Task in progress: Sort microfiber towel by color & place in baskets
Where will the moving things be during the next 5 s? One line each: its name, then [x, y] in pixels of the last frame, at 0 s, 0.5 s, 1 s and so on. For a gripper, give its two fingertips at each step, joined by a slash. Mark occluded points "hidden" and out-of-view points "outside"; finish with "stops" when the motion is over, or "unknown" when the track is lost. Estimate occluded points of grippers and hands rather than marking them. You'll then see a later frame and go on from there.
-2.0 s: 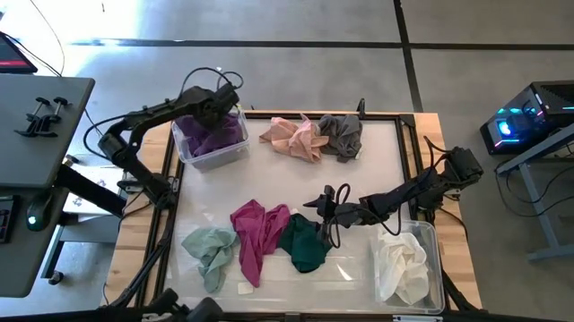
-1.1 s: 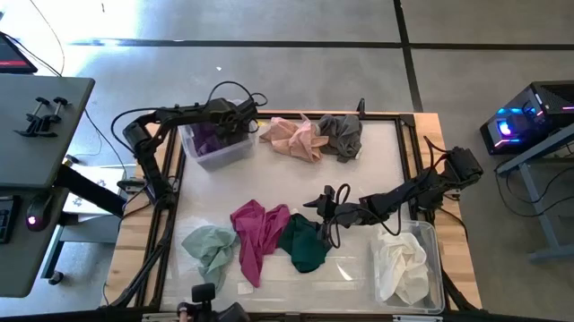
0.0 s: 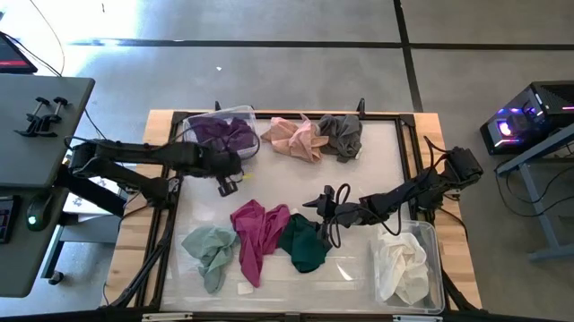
clear plastic basket: [222, 134] [220, 129] [219, 127] [219, 127] [216, 125] [211, 122] stops
purple towel: [222, 133] [221, 125] [221, 122] [222, 122] [218, 120] [213, 117] stops
light pink towel: [294, 139] [294, 139] [294, 139] [294, 139] [294, 139] [294, 139] [294, 139] [294, 138] [298, 147] [311, 171] [339, 191]
robot's left gripper: [229, 166]/[229, 166] [209, 154]/[209, 154] [204, 152]/[204, 152] [259, 142]/[259, 142] [250, 123]/[250, 123] [269, 147]/[269, 147] [289, 186]/[289, 186] [287, 187]/[287, 187] [284, 175]/[284, 175] [261, 162]/[261, 162] [259, 168]/[259, 168]
robot's right gripper: [300, 221]/[303, 207] [300, 220]/[303, 206] [300, 220]/[303, 206] [299, 220]/[302, 206] [299, 220]/[302, 206] [317, 206]/[323, 193] [316, 190]/[322, 177] [297, 157]/[303, 146] [295, 160]/[299, 152] [304, 173]/[304, 172] [351, 185]/[351, 185]

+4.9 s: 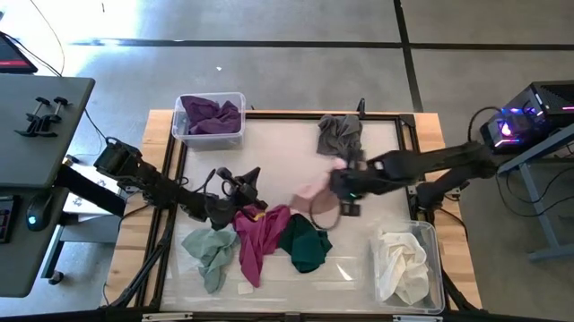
light pink towel: [321, 191] [372, 242] [392, 261] [393, 260] [389, 257] [388, 255] [390, 255] [395, 254] [395, 253] [395, 254] [397, 258]
clear plastic basket: [407, 267] [407, 267] [407, 267] [404, 267] [401, 267] [399, 267] [400, 266] [405, 256] [402, 257] [401, 257] [403, 262]
robot's right gripper: [335, 183]/[335, 183] [387, 227]/[387, 227] [413, 253]/[413, 252] [400, 259]/[400, 258] [397, 251]/[402, 245] [393, 253]/[399, 245] [384, 253]/[390, 244] [388, 257]/[392, 246] [382, 260]/[386, 249] [379, 207]/[386, 197] [397, 213]/[405, 205]

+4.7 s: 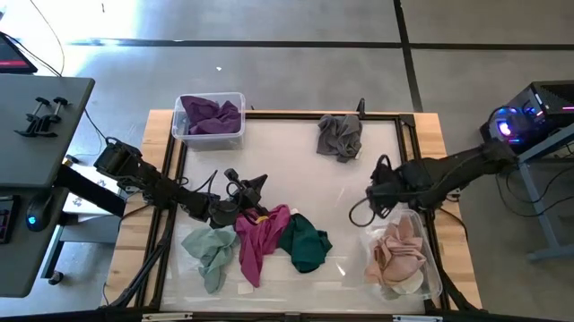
gray towel: [340, 137] [340, 137] [340, 137] [340, 137] [335, 138] [330, 140] [324, 142] [304, 156] [287, 168] [281, 175] [282, 178]
robot's left gripper: [267, 175]/[267, 175] [267, 175]/[267, 175] [268, 177]/[268, 177] [268, 177]/[268, 177] [268, 177]/[268, 177] [269, 177]/[269, 177] [267, 177]/[271, 183] [265, 172]/[276, 186] [272, 172]/[280, 188] [275, 165]/[281, 181] [279, 166]/[284, 183]
robot's right gripper: [384, 198]/[392, 189] [398, 217]/[406, 209] [365, 181]/[371, 171] [328, 145]/[336, 136] [334, 141]/[347, 134] [335, 148]/[347, 142] [326, 154]/[328, 153] [298, 168]/[298, 167] [293, 175]/[294, 174] [290, 180]/[290, 178] [286, 184]/[286, 183]

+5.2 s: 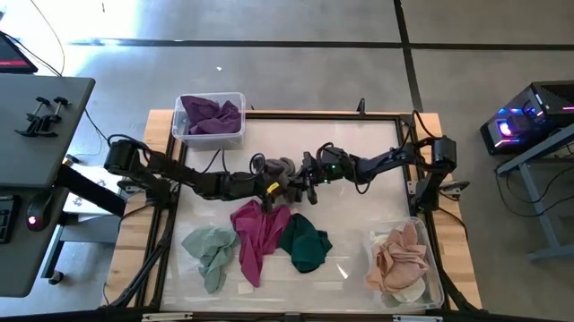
gray towel: [283, 179] [279, 178] [276, 177] [252, 148] [213, 100] [213, 107] [213, 114] stops
robot's left gripper: [284, 173]/[287, 190] [288, 174]/[291, 188] [283, 177]/[284, 182] [256, 144]/[260, 148] [211, 94]/[216, 97] [208, 100]/[212, 103] [210, 106]/[222, 113] [206, 98]/[219, 105] [218, 109]/[230, 119] [251, 153]/[259, 167] [259, 177]/[268, 192]
robot's right gripper: [286, 184]/[286, 183] [286, 185]/[285, 183] [288, 182]/[289, 173] [307, 173]/[311, 163] [311, 174]/[315, 164] [311, 174]/[315, 164] [311, 174]/[315, 164] [311, 174]/[315, 164] [311, 175]/[315, 164] [311, 175]/[315, 165] [311, 192]/[313, 180]

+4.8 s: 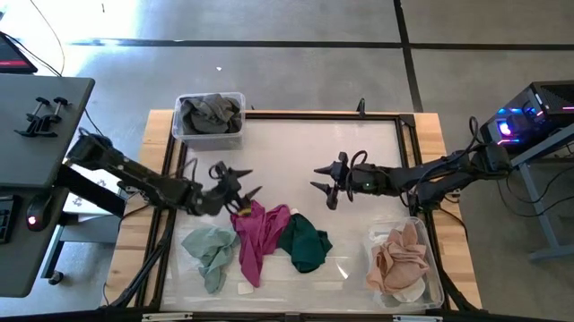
mint green towel: [211, 254] [211, 254] [211, 254] [211, 254] [213, 255] [231, 236] [248, 215] [260, 219] [269, 223] [268, 227] [307, 206]
robot's left gripper: [253, 171]/[262, 185] [264, 181]/[272, 197] [266, 195]/[272, 212] [223, 229]/[228, 245] [208, 240]/[214, 249] [228, 224]/[228, 225] [242, 204]/[242, 205] [264, 208]/[264, 208] [277, 215]/[278, 218] [264, 207]/[266, 216] [246, 196]/[250, 203]
robot's right gripper: [311, 182]/[314, 171] [312, 207]/[312, 195] [297, 227]/[295, 215] [284, 237]/[282, 223] [284, 237]/[281, 223] [283, 235]/[280, 221] [276, 230]/[272, 215] [272, 229]/[267, 212] [273, 226]/[269, 210] [274, 221]/[273, 219] [311, 204]/[311, 202]

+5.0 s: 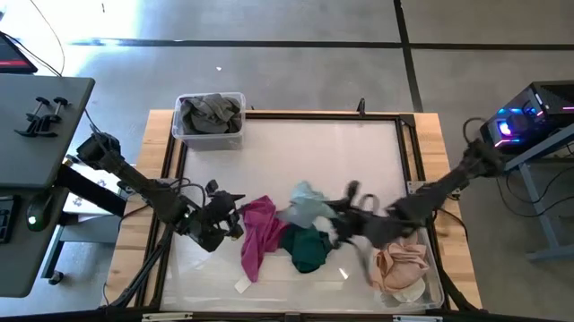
mint green towel: [307, 206] [336, 226] [365, 246] [395, 267] [394, 266] [393, 266] [394, 267] stops
robot's left gripper: [246, 196]/[250, 203] [251, 198]/[255, 206] [250, 196]/[255, 203] [250, 194]/[255, 201] [251, 193]/[255, 200] [251, 193]/[255, 200] [251, 193]/[255, 200] [251, 193]/[255, 200] [251, 192]/[255, 200] [255, 199]/[259, 207] [275, 214]/[277, 226]
robot's right gripper: [311, 204]/[311, 202] [387, 222]/[387, 220] [400, 261]/[400, 259] [398, 267]/[398, 265] [389, 265]/[389, 258] [391, 266]/[391, 251] [393, 269]/[393, 254] [382, 247]/[383, 240] [346, 221]/[349, 204] [306, 231]/[304, 214] [299, 230]/[297, 212]

